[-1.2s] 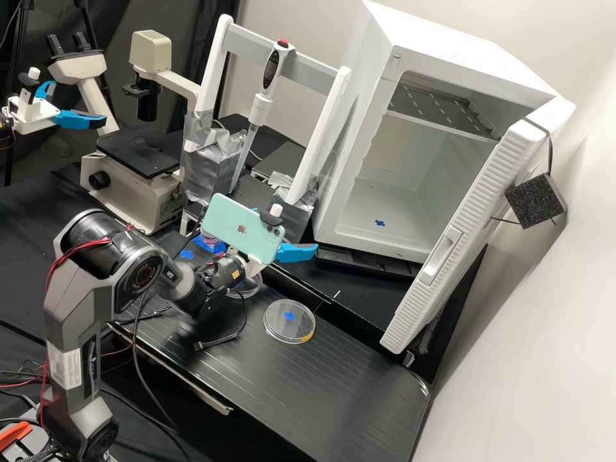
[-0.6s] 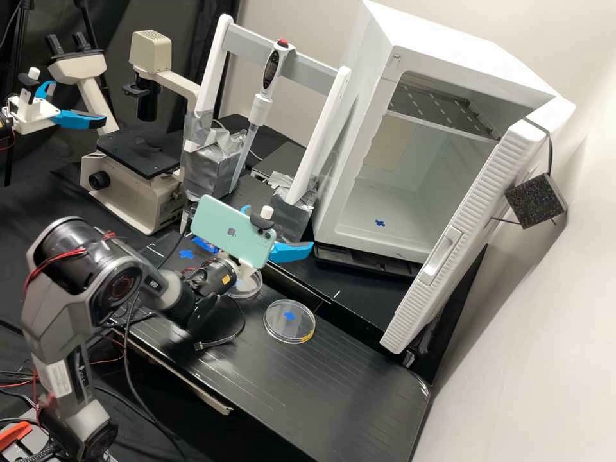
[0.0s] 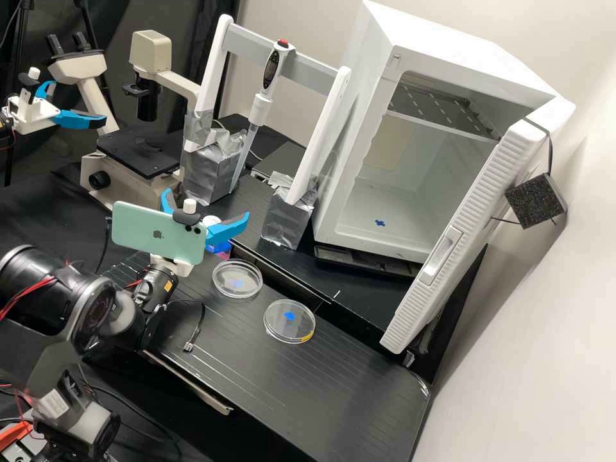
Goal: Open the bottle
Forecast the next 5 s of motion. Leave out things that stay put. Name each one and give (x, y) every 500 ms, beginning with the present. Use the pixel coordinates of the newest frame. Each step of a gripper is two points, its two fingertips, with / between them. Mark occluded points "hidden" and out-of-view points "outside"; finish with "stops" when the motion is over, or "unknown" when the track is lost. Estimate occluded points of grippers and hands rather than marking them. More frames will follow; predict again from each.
white bottle cap: (212, 224) (212, 224) (212, 224) (212, 224) (212, 224) (212, 224) (212, 223) (211, 220) (211, 218) (193, 233) (190, 244)
robot's right gripper: (251, 218)/(170, 191) (249, 225)/(171, 199) (225, 208)/(214, 205) (226, 213)/(215, 210) (226, 218)/(216, 215) (225, 220)/(215, 216) (224, 219)/(214, 216) (224, 216)/(214, 212) (222, 215)/(211, 211) (204, 231)/(192, 227) (232, 255)/(152, 231)

